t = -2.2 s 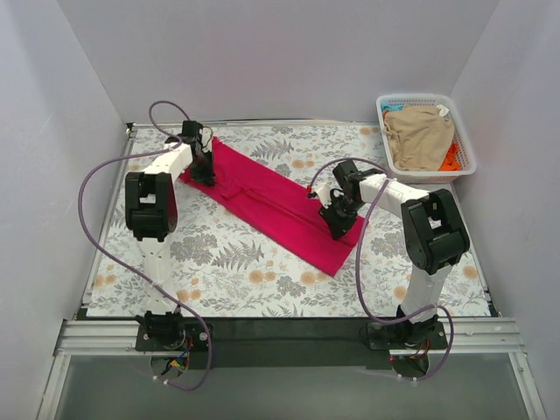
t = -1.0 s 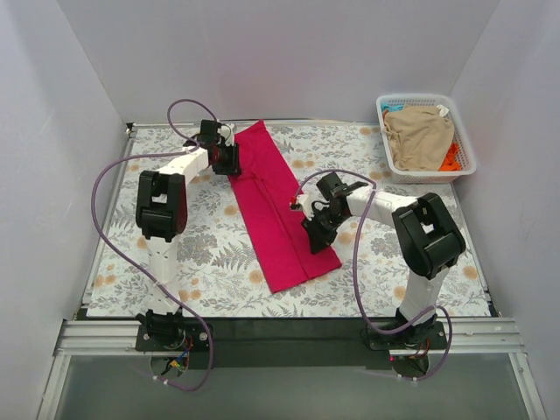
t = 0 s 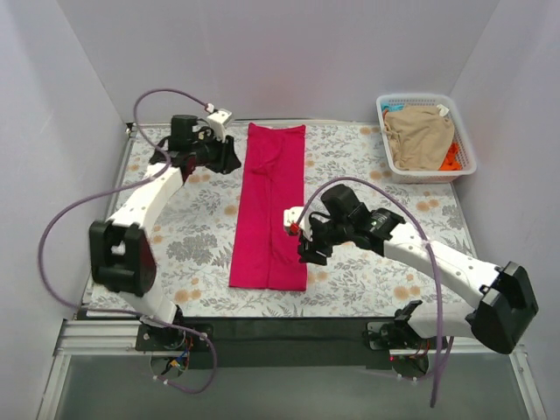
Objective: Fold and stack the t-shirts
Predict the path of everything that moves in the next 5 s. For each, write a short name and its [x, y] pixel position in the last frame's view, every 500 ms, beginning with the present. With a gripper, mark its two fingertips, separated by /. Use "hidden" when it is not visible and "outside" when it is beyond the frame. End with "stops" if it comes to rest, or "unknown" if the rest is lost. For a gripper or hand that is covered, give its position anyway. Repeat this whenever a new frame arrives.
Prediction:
magenta t-shirt: [271, 208] [271, 208] [271, 208] [271, 208] [271, 208] [271, 209] [271, 212] [270, 215] [270, 214] [270, 208] [271, 196]
robot's left gripper: [236, 161]/[243, 164] [226, 254]/[231, 274] [229, 270]/[229, 289] [231, 274]/[230, 290] [235, 273]/[234, 285] [235, 281]/[235, 284] [234, 285]/[234, 288] [234, 288]/[233, 291] [234, 289]/[233, 292] [239, 270]/[239, 273] [240, 216]/[241, 218]
robot's right gripper: [298, 260]/[298, 242] [304, 298]/[300, 279] [297, 299]/[293, 286] [290, 293]/[289, 286] [288, 288]/[288, 286] [291, 289]/[291, 288] [295, 292]/[294, 287] [300, 300]/[296, 286] [296, 293]/[296, 292] [302, 271]/[302, 270] [302, 222]/[302, 221]

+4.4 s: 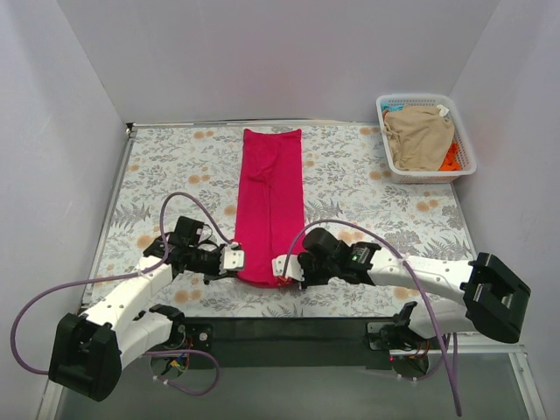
magenta t-shirt: [270, 209] [271, 197] [271, 185] [271, 182] [271, 182] [271, 182] [271, 182] [269, 189] [265, 215] [266, 237] [266, 239]
robot's left gripper: [239, 274]/[238, 276] [241, 223]/[242, 226] [239, 186]/[240, 188] [240, 184]/[241, 186] [229, 177]/[235, 187] [239, 218]/[242, 234] [243, 220]/[245, 236] [244, 233]/[244, 235] [239, 261]/[238, 263] [235, 267]/[234, 270] [232, 238]/[232, 241]
robot's right gripper: [301, 276]/[301, 275] [302, 228]/[302, 226] [298, 193]/[298, 192] [295, 185]/[295, 184] [299, 179]/[301, 167] [297, 224]/[296, 211] [296, 236]/[295, 224] [297, 232]/[297, 231] [297, 252]/[297, 251] [301, 265]/[301, 263] [301, 239]/[300, 237]

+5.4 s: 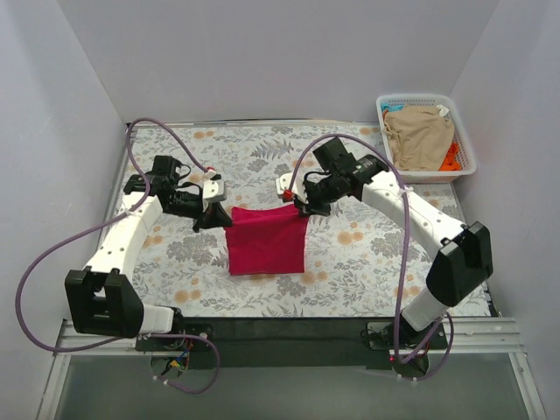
magenta t-shirt: [266, 241] [268, 236] [268, 234] [268, 231] [268, 231] [268, 228] [269, 222] [268, 221] stops
robot's left gripper: [233, 222]/[233, 224] [236, 208]/[236, 210] [236, 203]/[237, 204] [233, 196]/[236, 200] [240, 195]/[244, 195] [248, 210]/[251, 207] [243, 197]/[245, 193] [259, 243]/[262, 239] [242, 237]/[245, 232] [266, 220]/[268, 218] [263, 222]/[267, 217]
robot's right gripper: [299, 215]/[299, 214] [297, 203]/[297, 202] [296, 202]/[296, 201] [297, 192]/[298, 183] [285, 189]/[289, 183] [286, 207]/[290, 206] [292, 193]/[296, 191] [287, 241]/[291, 240] [286, 238]/[290, 237] [289, 219]/[291, 217] [311, 210]/[315, 209]

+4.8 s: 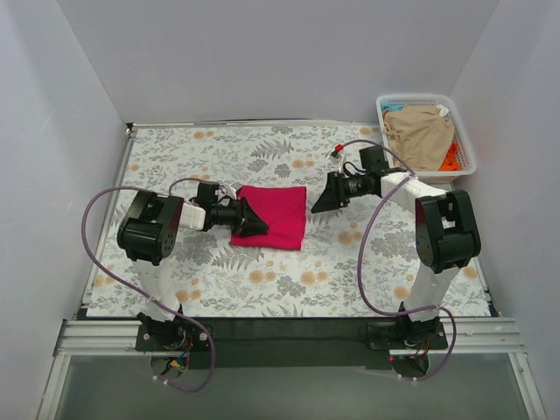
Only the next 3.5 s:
magenta t-shirt: [270, 217] [270, 217] [270, 217] [232, 201] [194, 174] [181, 156] [178, 150] [178, 150]
robot's left gripper: [265, 231]/[268, 226] [261, 184]/[285, 184] [254, 221]/[283, 223] [228, 208]/[257, 207] [172, 184]/[199, 177] [155, 159]/[181, 153] [153, 155]/[179, 152] [139, 118]/[170, 118]
robot's right gripper: [310, 210]/[314, 209] [325, 206]/[332, 201] [358, 207]/[368, 201] [370, 212]/[381, 207] [372, 215]/[383, 210] [373, 216]/[384, 212] [373, 216]/[385, 211] [375, 206]/[388, 200]

